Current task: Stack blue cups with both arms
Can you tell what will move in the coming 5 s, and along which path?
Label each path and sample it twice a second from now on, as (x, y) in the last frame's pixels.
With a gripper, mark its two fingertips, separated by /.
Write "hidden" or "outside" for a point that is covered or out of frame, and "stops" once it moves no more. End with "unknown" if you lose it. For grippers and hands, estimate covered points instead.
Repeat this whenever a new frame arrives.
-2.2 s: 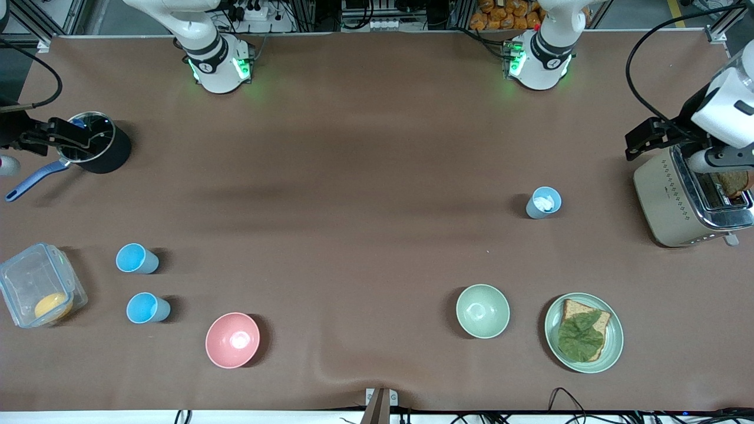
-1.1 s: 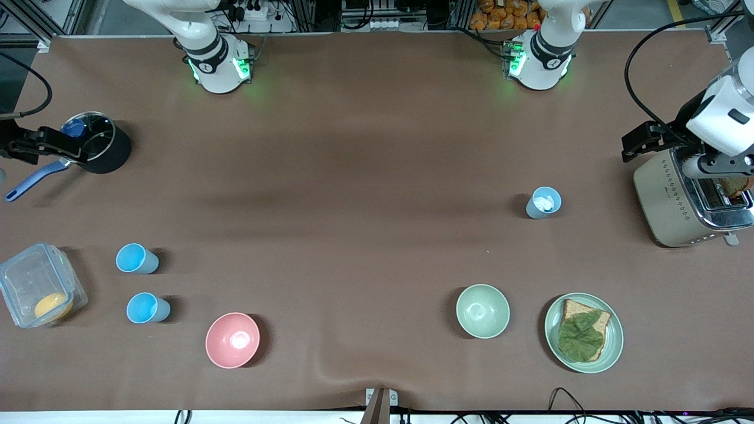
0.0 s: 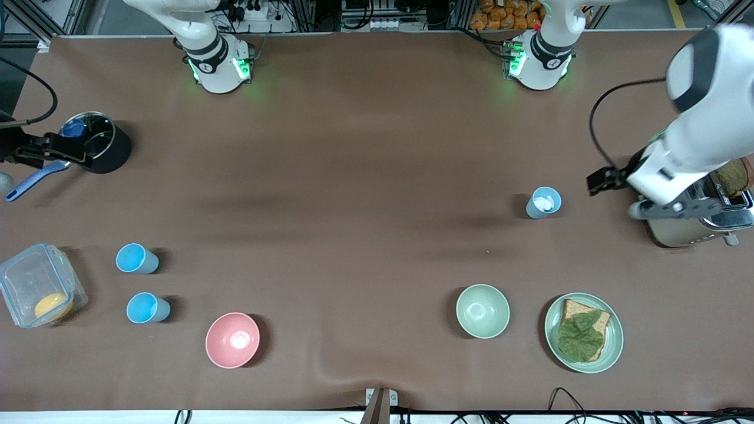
pale blue cup with white contents: (543, 203) (543, 203) (543, 203) (543, 203) (530, 204) (495, 203) (452, 194) (409, 186) (382, 180) stops
robot's left gripper: (593, 192)/(636, 190) (562, 204)/(597, 202) (548, 200)/(580, 198) (544, 203)/(569, 203) (546, 205)/(548, 205) (491, 205)/(492, 205) (408, 187)/(409, 186) (384, 188)/(395, 185) (412, 196)/(447, 187) (489, 201)/(529, 191) (570, 199)/(615, 191)
robot's right gripper: (45, 164)/(90, 163) (46, 165)/(91, 164) (50, 167)/(94, 166) (51, 168)/(95, 166) (54, 169)/(98, 168) (56, 170)/(100, 169) (58, 171)/(101, 170) (58, 172)/(102, 170) (60, 173)/(103, 171) (72, 181)/(113, 179) (100, 233)/(138, 233)

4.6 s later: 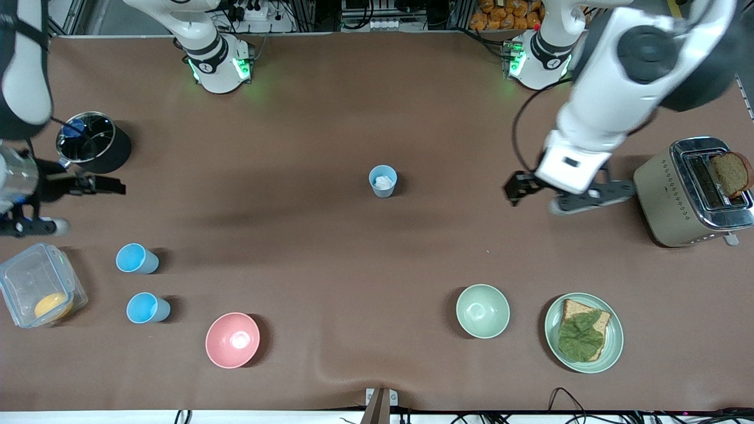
bright blue cup: (137, 259) (137, 259) (137, 259) (137, 259) (137, 259) (145, 258) (198, 246) (295, 209) (353, 176) (366, 174) (378, 171)
robot's left gripper: (513, 202)/(555, 192) (585, 194)/(630, 184) (644, 169)/(695, 164) (646, 157)/(694, 153) (632, 144)/(681, 143) (637, 140)/(687, 138) (638, 139)/(688, 138) (639, 141)/(689, 141) (638, 139)/(689, 139) (647, 141)/(697, 140) (652, 142)/(702, 140)
robot's right gripper: (83, 191)/(123, 189) (111, 243)/(146, 243) (115, 259)/(149, 261) (137, 256)/(167, 257) (149, 259)/(155, 259) (141, 262)/(143, 262) (193, 242)/(194, 242) (313, 203)/(315, 203) (372, 167)/(373, 167) (388, 169)/(390, 169) (393, 164)/(394, 164)

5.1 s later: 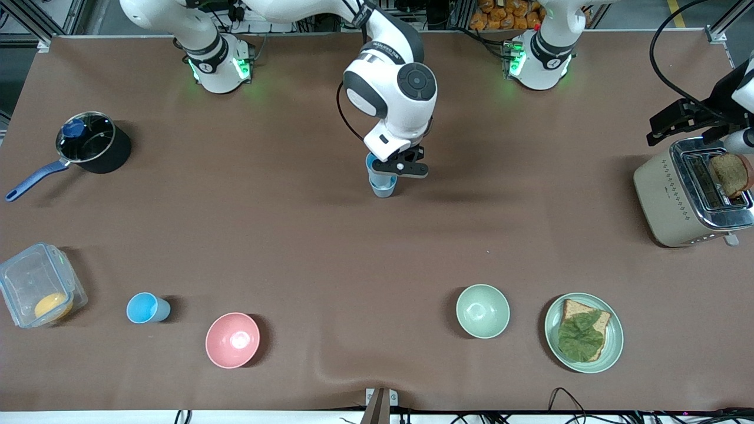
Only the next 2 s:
robot's right gripper: (393, 164)/(394, 164) (395, 165)/(397, 165) (392, 165)/(399, 166) (341, 179)/(374, 183) (209, 225)/(249, 226)

